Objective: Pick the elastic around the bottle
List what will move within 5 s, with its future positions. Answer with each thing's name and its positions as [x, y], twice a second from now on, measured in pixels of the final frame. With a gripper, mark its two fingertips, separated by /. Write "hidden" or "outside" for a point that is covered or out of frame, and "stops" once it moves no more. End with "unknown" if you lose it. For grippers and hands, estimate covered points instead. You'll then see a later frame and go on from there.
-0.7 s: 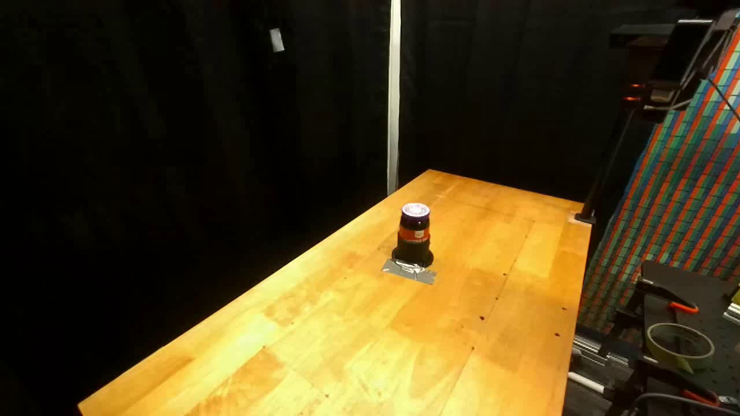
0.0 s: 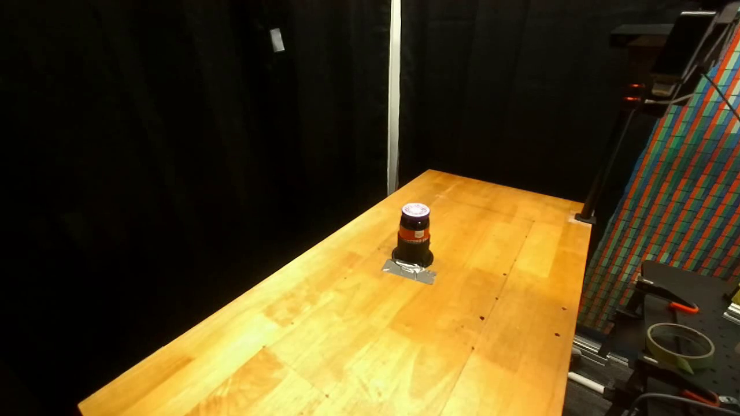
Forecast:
thin elastic band: hidden hidden [435, 183] [417, 192] [403, 202] [407, 209] [413, 215] [420, 214] [423, 217] stops
gripper: [671, 102]/[648, 114] [575, 129]/[557, 148] [468, 164]/[448, 181] [426, 189]/[405, 204] [413, 196]/[392, 211] [413, 205]/[392, 221] [423, 212]/[404, 227] [432, 210]/[412, 223] [440, 218]/[419, 228] [441, 217]/[420, 227] [444, 211]/[422, 219]

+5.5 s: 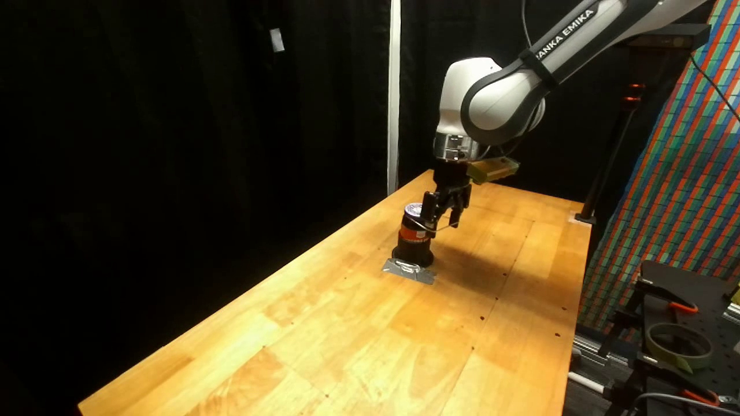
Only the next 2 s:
gripper: [453, 225]/[431, 236] [446, 239]/[436, 244] [444, 227]/[443, 227] [447, 207]/[445, 206] [444, 215]/[441, 213]

